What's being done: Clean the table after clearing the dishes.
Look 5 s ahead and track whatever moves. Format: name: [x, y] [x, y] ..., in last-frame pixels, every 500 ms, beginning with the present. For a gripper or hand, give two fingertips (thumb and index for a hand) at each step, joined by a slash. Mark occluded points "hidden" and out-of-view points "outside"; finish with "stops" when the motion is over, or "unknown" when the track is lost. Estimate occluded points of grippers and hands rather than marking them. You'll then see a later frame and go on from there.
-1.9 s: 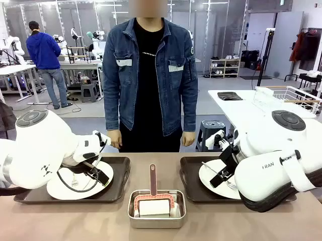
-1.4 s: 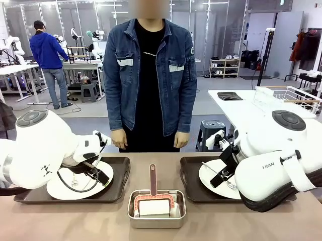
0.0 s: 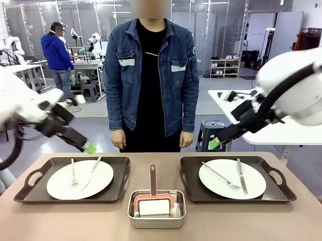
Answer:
dark brown tray: [75, 180] [75, 180] [75, 180] [75, 180] [75, 180] [75, 180] [113, 162] [160, 140] [207, 118] [224, 110] [235, 108]
white plate: [80, 180] [80, 180] [80, 180] [80, 180] [80, 180] [80, 180] [116, 162] [162, 139] [208, 116] [223, 109] [234, 107]
silver fork: [74, 174] [74, 174] [74, 174] [74, 174] [74, 174] [74, 174] [111, 158] [156, 138] [202, 118] [219, 110] [231, 108]
silver table knife: [91, 174] [91, 174] [91, 174] [91, 174] [91, 174] [91, 174] [124, 157] [164, 135] [205, 114] [219, 107] [231, 105]
hand on the left: [125, 146]/[123, 149] [127, 146]/[125, 149] [131, 144]/[129, 148] [134, 145]/[133, 149] [93, 153]/[89, 157] [52, 162]/[45, 166] [85, 152]/[79, 157] [138, 139]/[133, 143] [190, 126]/[186, 130] [225, 118]/[221, 123] [239, 115]/[235, 120]
hand on the right: [180, 145]/[183, 148] [182, 146]/[184, 148] [185, 147]/[188, 149] [194, 149]/[196, 152] [163, 155]/[167, 159] [133, 161]/[137, 167] [147, 146]/[152, 150] [173, 126]/[177, 128] [198, 105]/[203, 105] [206, 99]/[210, 100] outside
robot's left gripper: [94, 153]/[86, 150] [26, 142]/[30, 150] outside outside outside outside outside outside outside [17, 113]/[14, 121] [93, 131]/[90, 126]
robot's right gripper: [223, 143]/[212, 145] [262, 149]/[262, 136] outside outside stops

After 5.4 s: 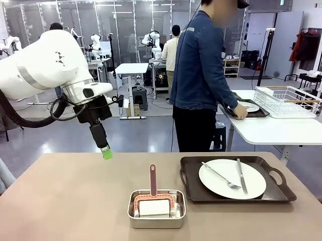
pink lint roller: [154, 197] [154, 197] [154, 197] [154, 197] [154, 197] [154, 197] [154, 197] [154, 197] [154, 196] [150, 168] [141, 159]
silver fork: [241, 107] [241, 107] [241, 108] [242, 98] [243, 89] [245, 79] [244, 76] [245, 79] [246, 82] hidden hidden
dark grey cloth: [229, 96] [229, 96] [229, 96] [234, 90] [239, 85] [244, 79] [244, 81] [245, 82] [243, 84] [239, 85] hidden
hand on the left: [247, 112]/[243, 118] [247, 107]/[243, 111] [245, 105]/[242, 109] [246, 97]/[243, 101] [247, 89]/[245, 93] [249, 80]/[247, 85] [244, 78]/[242, 83] [241, 80]/[239, 86] [245, 81]/[242, 85] [242, 82]/[240, 86] [241, 87]/[239, 91]
hand on the right: outside outside outside outside outside [236, 72]/[240, 73] [236, 73]/[241, 75] [240, 75]/[247, 76] [239, 77]/[244, 79] outside outside
robot's left gripper: [108, 158]/[108, 149] [106, 153]/[105, 145] [128, 152]/[128, 145] [145, 155]/[145, 150] [150, 166]/[149, 163] [152, 177]/[153, 174] [154, 182]/[155, 180] [154, 183]/[154, 182] [154, 182]/[154, 181] [154, 155]/[153, 155] [118, 140]/[115, 143]

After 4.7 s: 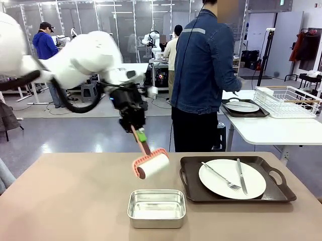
pink lint roller: [148, 157] [136, 160] [124, 164] [113, 168] [111, 179] [98, 181] [66, 183] [45, 182] [44, 174] [45, 178] [46, 182]
silver table knife: [240, 105] [240, 105] [240, 105] [240, 103] [250, 82] [246, 82] [249, 79] [243, 82] [242, 85] [250, 86] [258, 88]
dark grey cloth: [237, 85] hidden hidden hidden [245, 90] [252, 83] [248, 84] [248, 81] [241, 89] [239, 88] [237, 86]
hand on the left: [241, 82]/[240, 87] [242, 89]/[239, 93] [242, 96]/[239, 100] [243, 100]/[240, 104] [250, 83]/[247, 87] [242, 83]/[241, 87] [244, 81]/[242, 86] [238, 84]/[237, 88] [242, 83]/[239, 88] [250, 84]/[249, 88] [258, 86]/[259, 87]
hand on the right: outside outside outside outside [238, 86]/[243, 89] [247, 76]/[254, 77] [241, 76]/[247, 77] [242, 74]/[249, 76] [235, 82]/[240, 85] outside outside
robot's left gripper: [144, 141]/[141, 142] [110, 145]/[107, 148] [111, 146]/[107, 148] [105, 158]/[102, 160] [103, 168]/[100, 171] [88, 174]/[85, 177] [55, 175]/[53, 179] [33, 174]/[30, 177] [31, 166]/[27, 168] [52, 174]/[49, 176] [46, 175]/[43, 178]

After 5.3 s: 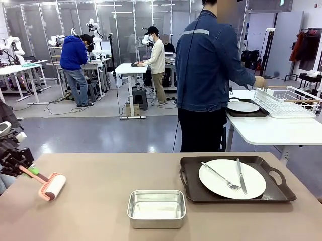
pink lint roller: [47, 184] [25, 183] [22, 170] [23, 164] [28, 158] [43, 143] [65, 134] [103, 143] [111, 152] [128, 164] [144, 175]
white plate: [242, 107] [242, 107] [242, 106] [239, 94] [245, 96] [247, 97] [248, 97] [249, 93] [277, 82] [298, 76] [298, 88]
dark grey cloth: [236, 85] [229, 98] [232, 102] [244, 92] [244, 95] [242, 93] [241, 92] [242, 93] [239, 84] [235, 85] hidden
hand on the left: [263, 86]/[265, 87] [248, 108]/[251, 109] [247, 107]/[245, 112] [240, 94]/[237, 99] [244, 93]/[240, 99] [244, 95]/[241, 100] [245, 95]/[241, 100] [248, 92]/[244, 97] [275, 83]/[271, 89] [300, 74]/[297, 82] [303, 80]/[304, 85]
hand on the right: outside outside outside [242, 89]/[247, 86] [240, 90]/[244, 91] [237, 89]/[242, 90] [236, 89]/[241, 90] [240, 90]/[245, 90] outside outside outside
robot's left gripper: [34, 175]/[31, 178] [15, 174]/[11, 176] [13, 160]/[8, 162] [16, 149]/[11, 151] [14, 152]/[9, 154] [15, 151]/[10, 153] [64, 118]/[60, 116] [102, 133]/[101, 129] [104, 138]/[103, 133] [126, 150]/[125, 146] [145, 162]/[146, 159]

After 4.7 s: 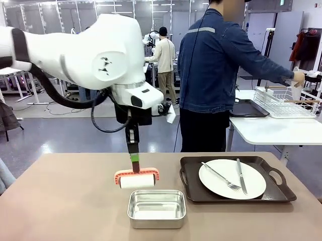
pink lint roller: [136, 173] [149, 177] [154, 182] [152, 189] [152, 193] stops
white plate: [296, 84] [299, 90] [300, 92] stops
dark grey cloth: [233, 87] hidden hidden [230, 90] [228, 95] stops
hand on the left: [300, 78]/[297, 86] [305, 81]/[308, 84] [279, 97]/[280, 99] [231, 122]/[226, 127] [203, 128]/[207, 130] [211, 125]/[215, 126] [204, 125]/[209, 126] [182, 128]/[179, 132] [129, 139]/[127, 143] [129, 140]/[128, 144] [124, 145]/[123, 149]
hand on the right: outside outside outside [225, 83]/[231, 83] [224, 95]/[226, 91] [227, 94]/[230, 91] [234, 93]/[240, 92] [211, 110]/[214, 113] [188, 129]/[190, 134] [182, 139]/[184, 143] [186, 150]/[190, 153]
robot's left gripper: [135, 159]/[135, 155] [151, 163]/[151, 160] [153, 170]/[154, 167] [153, 176]/[153, 173] [153, 181]/[153, 177] [153, 177]/[154, 169] [153, 176]/[153, 167] [153, 176]/[153, 167] [153, 175]/[153, 166] [142, 125]/[136, 125] [83, 98]/[80, 111]

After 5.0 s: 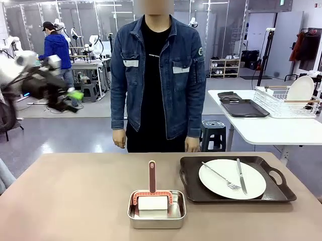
dark brown tray: [235, 180] [235, 180] [235, 180] [235, 180] [231, 177] [208, 166] [192, 152] [204, 131] [235, 106] [241, 105] [243, 107]
white plate: [232, 179] [232, 179] [232, 179] [232, 179] [228, 177] [207, 164] [193, 150] [207, 129] [235, 104] [238, 102] [241, 105]
silver fork: [222, 177] [222, 177] [222, 177] [222, 177] [218, 175] [199, 163] [186, 151] [200, 130] [230, 106] [234, 104] [236, 107]
silver table knife: [242, 177] [242, 177] [242, 177] [242, 177] [237, 174] [214, 160] [197, 146] [205, 127] [230, 104] [234, 102] [236, 105]
hand on the left: [124, 145]/[123, 149] [125, 148]/[123, 152] [130, 148]/[126, 152] [154, 152]/[150, 158] [180, 159]/[176, 167] [162, 155]/[159, 162] [152, 149]/[150, 154] [175, 134]/[170, 138] [223, 113]/[217, 118] [236, 109]/[232, 114] [240, 113]/[236, 117]
hand on the right: [186, 150]/[190, 153] [187, 152]/[191, 155] [199, 150]/[203, 153] [226, 152]/[233, 155] [249, 156]/[258, 156] [221, 145]/[229, 146] [198, 134]/[205, 134] [199, 118]/[204, 118] [213, 101]/[218, 99] outside outside
robot's left gripper: [83, 98]/[80, 111] [30, 137]/[31, 148] [24, 146]/[25, 154] [20, 146]/[21, 154] [21, 146]/[21, 154] [19, 145]/[21, 154] outside outside outside stops
robot's right gripper: outside outside outside outside outside outside outside outside outside [316, 153]/[310, 141] [245, 141]/[236, 145]

